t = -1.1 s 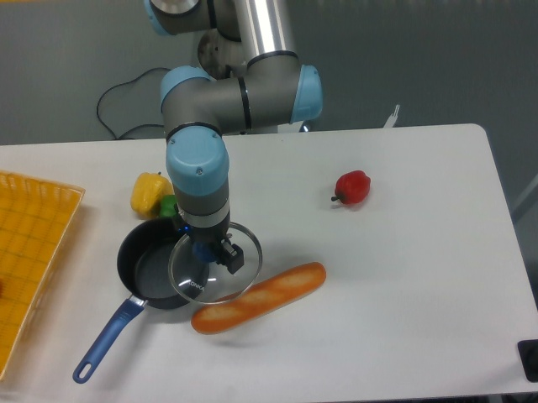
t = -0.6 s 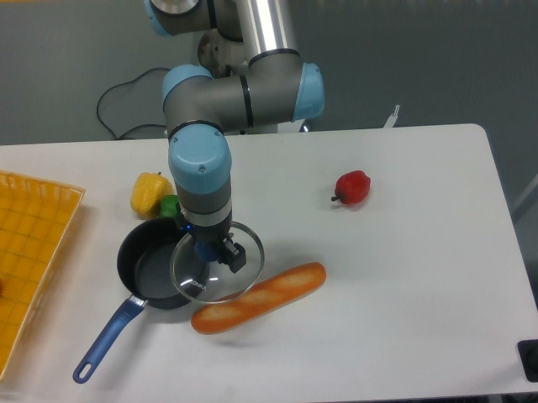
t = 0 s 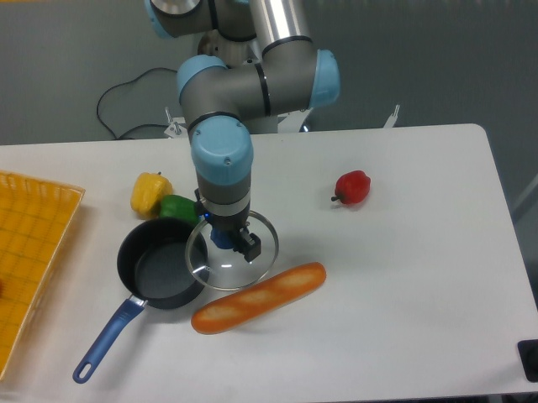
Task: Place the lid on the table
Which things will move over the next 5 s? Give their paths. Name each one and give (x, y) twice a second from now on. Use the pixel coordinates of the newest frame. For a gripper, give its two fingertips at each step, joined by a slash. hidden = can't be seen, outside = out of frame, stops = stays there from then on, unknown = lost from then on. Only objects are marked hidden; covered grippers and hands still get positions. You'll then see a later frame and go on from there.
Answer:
glass lid with blue knob: (232, 250) (255, 244) (265, 238) (267, 232) (264, 232) (263, 231) (261, 230) (259, 229) (257, 230) (256, 232) (255, 234)
robot gripper: (214, 232)/(240, 248) (238, 226)/(264, 242) (249, 221)/(275, 238) (251, 217)/(277, 233) (249, 220)/(273, 236) (247, 221)/(271, 236) (246, 222)/(269, 237) (244, 222)/(267, 238) stops

